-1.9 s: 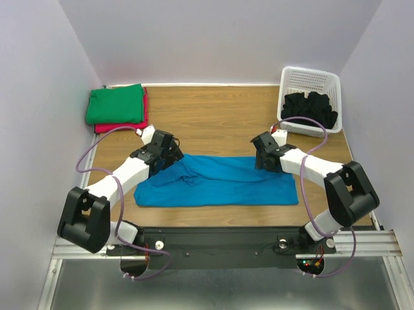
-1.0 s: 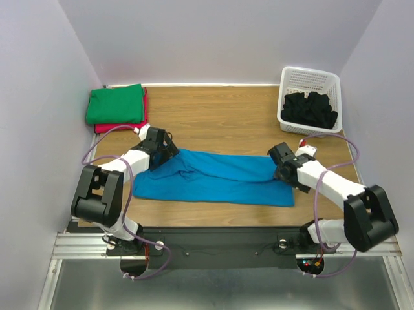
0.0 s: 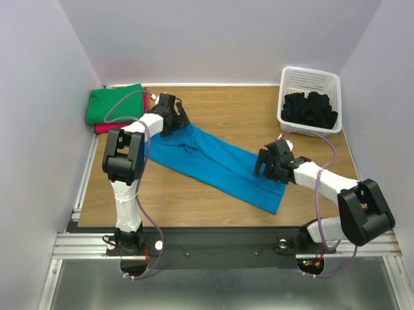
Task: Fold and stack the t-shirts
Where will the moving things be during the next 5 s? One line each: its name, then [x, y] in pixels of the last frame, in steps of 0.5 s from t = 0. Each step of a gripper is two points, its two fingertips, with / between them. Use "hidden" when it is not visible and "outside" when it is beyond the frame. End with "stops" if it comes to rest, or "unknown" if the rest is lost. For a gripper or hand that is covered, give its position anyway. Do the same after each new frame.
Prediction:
blue t-shirt: [213, 167] [215, 161] [213, 161] [213, 160] [213, 160] [213, 160] [213, 160] [213, 158] [213, 155] [212, 142] [212, 137]
left gripper: [190, 125]/[173, 134] [214, 106]/[199, 114] [232, 99]/[218, 108] [225, 88]/[210, 98] [192, 143]/[180, 158] [194, 199]/[181, 208] [194, 218]/[187, 221] [195, 214]/[192, 216] [199, 203]/[196, 205] [194, 167]/[191, 170] [194, 148]/[192, 151]
right gripper: [255, 174]/[269, 180] [236, 196]/[252, 200] [207, 214]/[225, 215] [210, 211]/[229, 213] [222, 211]/[241, 214] [229, 220]/[245, 222] [235, 221]/[243, 223] [235, 215]/[239, 217] [235, 205]/[238, 208] [230, 171]/[233, 174] [228, 153]/[231, 155]

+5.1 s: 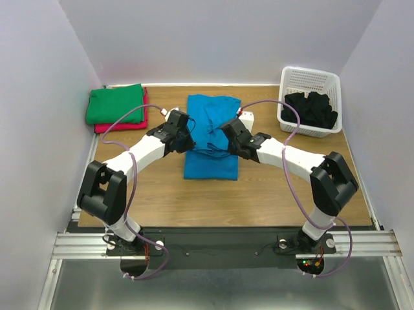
blue t-shirt: [212, 137] [212, 135] [212, 134] [212, 134] [212, 135] [213, 138] [214, 151] [213, 164] [211, 152] [210, 145] [211, 144]
left gripper: [195, 145]/[192, 148] [194, 141]/[192, 143] [193, 141]/[191, 144] [195, 139]/[183, 147] [191, 157]/[182, 163] [192, 172]/[188, 175] [192, 186]/[190, 187] [191, 193]/[188, 195] [187, 166]/[185, 168] [186, 141]/[183, 143] [190, 130]/[188, 132]
right gripper: [228, 150]/[231, 152] [228, 144]/[231, 146] [226, 143]/[229, 145] [224, 143]/[235, 145] [229, 158]/[239, 159] [236, 174]/[242, 175] [239, 189]/[242, 189] [239, 197]/[242, 198] [235, 170]/[238, 172] [238, 147]/[241, 149] [241, 136]/[243, 138]

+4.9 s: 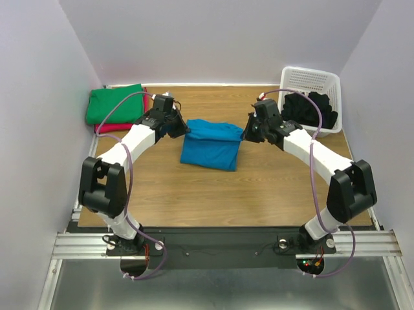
blue t-shirt: [211, 145] [210, 143] [210, 141] [210, 141] [210, 141] [210, 141] [210, 140] [210, 140] [211, 140] [212, 141] [194, 124]
left gripper: [190, 130]/[188, 132] [191, 128]/[188, 130] [193, 124]/[180, 134] [194, 134]/[179, 142] [207, 129]/[192, 136] [213, 120]/[198, 128] [209, 115]/[195, 123] [196, 111]/[182, 118] [192, 134]/[181, 137] [198, 136]/[194, 138] [190, 116]/[186, 118]
right gripper: [241, 137]/[244, 139] [239, 132]/[241, 134] [233, 129]/[243, 133] [221, 136]/[237, 137] [212, 134]/[229, 135] [212, 130]/[229, 131] [215, 127]/[232, 128] [227, 125]/[244, 127] [234, 135]/[250, 137] [237, 135]/[253, 137] [243, 135]/[259, 137]

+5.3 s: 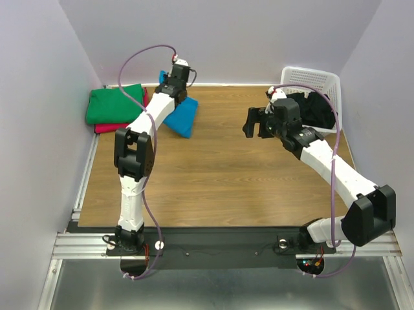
blue t-shirt: [177, 108] [151, 101] [133, 94] [122, 91] [116, 94] [127, 90] [132, 91] [131, 95] [138, 93] [146, 91] [151, 91]
left gripper: [180, 97]/[176, 98] [157, 88]/[153, 89] [139, 80]/[135, 81] [121, 76]/[118, 78] [110, 78]/[106, 79] [123, 75]/[119, 76] [131, 76]/[127, 77] [133, 80]/[129, 81] [140, 78]/[136, 79] [145, 77]/[142, 78] [148, 77]/[144, 78]

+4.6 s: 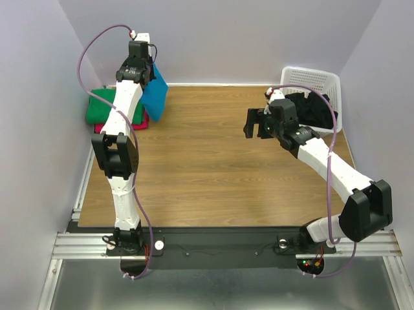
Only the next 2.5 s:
blue t-shirt: [148, 91] [151, 90] [134, 100] [129, 101] [124, 102] [123, 103]
left gripper: [147, 77]/[143, 78] [148, 77]/[144, 78] [124, 87]/[120, 89] [116, 91]/[112, 92] [110, 93]/[106, 95] [121, 81]/[107, 89]

